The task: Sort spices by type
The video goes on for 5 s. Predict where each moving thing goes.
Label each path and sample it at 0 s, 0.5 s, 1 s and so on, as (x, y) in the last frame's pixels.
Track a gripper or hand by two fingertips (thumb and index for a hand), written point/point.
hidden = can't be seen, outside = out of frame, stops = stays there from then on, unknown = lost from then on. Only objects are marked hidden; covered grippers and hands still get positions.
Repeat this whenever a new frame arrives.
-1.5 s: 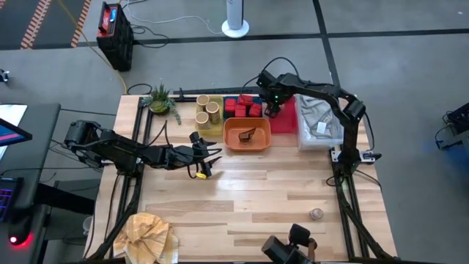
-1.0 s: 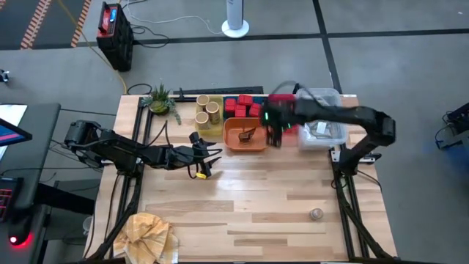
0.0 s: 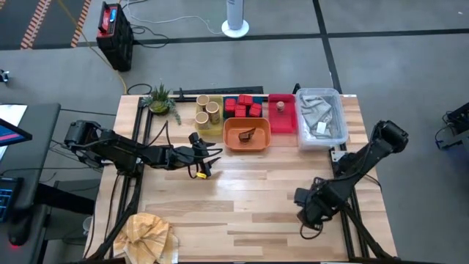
hand on the right: outside outside outside outside outside outside outside (302, 263)/(311, 253) (303, 263)/(312, 250) (306, 262)/(318, 248) (305, 260)/(316, 243)
robot's right gripper: (309, 214)/(314, 196) (314, 220)/(320, 204) (317, 216)/(319, 207) (296, 195)/(298, 185) (283, 156)/(284, 147) (280, 129)/(280, 120) (285, 122)/(284, 112) (284, 125)/(284, 115) (285, 119)/(281, 109) (287, 120)/(287, 109) (286, 119)/(286, 104)

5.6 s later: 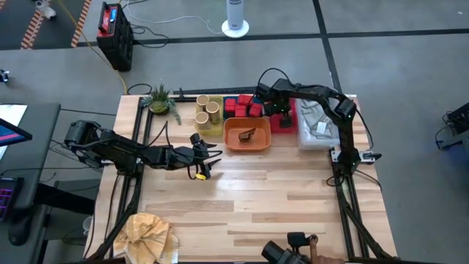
hand on the right: (304, 257)/(314, 238) (301, 257)/(310, 240) (302, 257)/(311, 240) (301, 261)/(310, 247) (303, 263)/(313, 252) outside outside outside outside outside outside
robot's left gripper: (218, 146)/(221, 159) (218, 146)/(221, 159) (217, 146)/(221, 159) (217, 147)/(221, 159) (217, 147)/(221, 159) (218, 145)/(222, 158) (230, 143)/(233, 157) (242, 151)/(245, 167) (247, 149)/(249, 165) (247, 152)/(249, 167) (247, 153)/(249, 166)
robot's right gripper: (289, 122)/(288, 107) (288, 123)/(287, 111) (289, 122)/(288, 109) (286, 127)/(286, 116) (287, 127)/(287, 120) (285, 114)/(285, 105) (261, 144)/(262, 134) (257, 160)/(258, 150) (255, 165)/(256, 155) (252, 165)/(253, 155) (249, 165)/(251, 154)

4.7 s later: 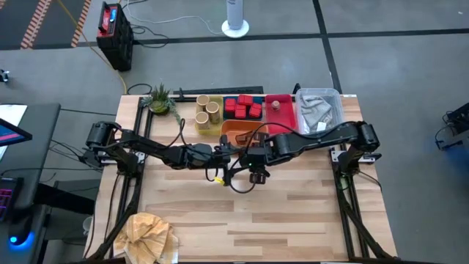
clear spice jar with silver lid: hidden hidden (239, 155) (235, 151) (231, 147) (229, 147) (230, 148) (232, 149) (236, 147) hidden hidden
robot's left gripper: (247, 152)/(249, 167) (248, 154)/(249, 164) (244, 152)/(245, 161) (238, 148)/(238, 156) (235, 142)/(232, 150) (233, 145)/(229, 153) (234, 145)/(229, 154) (238, 145)/(233, 157) (236, 143)/(233, 159) (226, 146)/(229, 162) (222, 147)/(227, 163)
robot's right gripper: (250, 165)/(251, 155) (250, 166)/(251, 155) (258, 167)/(259, 151) (245, 163)/(246, 147) (240, 157)/(243, 143) (229, 156)/(231, 141) (227, 153)/(229, 138) (229, 151)/(230, 140) (243, 139)/(245, 128) (268, 115)/(274, 108) (275, 125)/(280, 118)

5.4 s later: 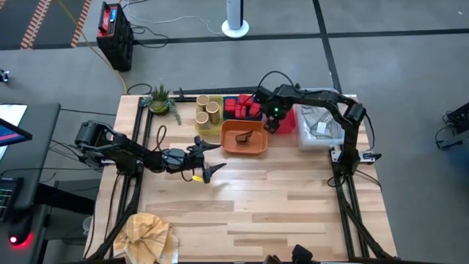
robot's left gripper: (222, 147)/(226, 163) (211, 142)/(216, 159) (195, 147)/(199, 165) (187, 149)/(189, 164) (182, 147)/(184, 161) (182, 144)/(184, 154) stops
robot's right gripper: (274, 127)/(281, 116) (267, 117)/(275, 105) (272, 142)/(279, 129) (284, 152)/(290, 139) (290, 159)/(293, 146) (294, 155)/(295, 142) (295, 149)/(296, 137) stops

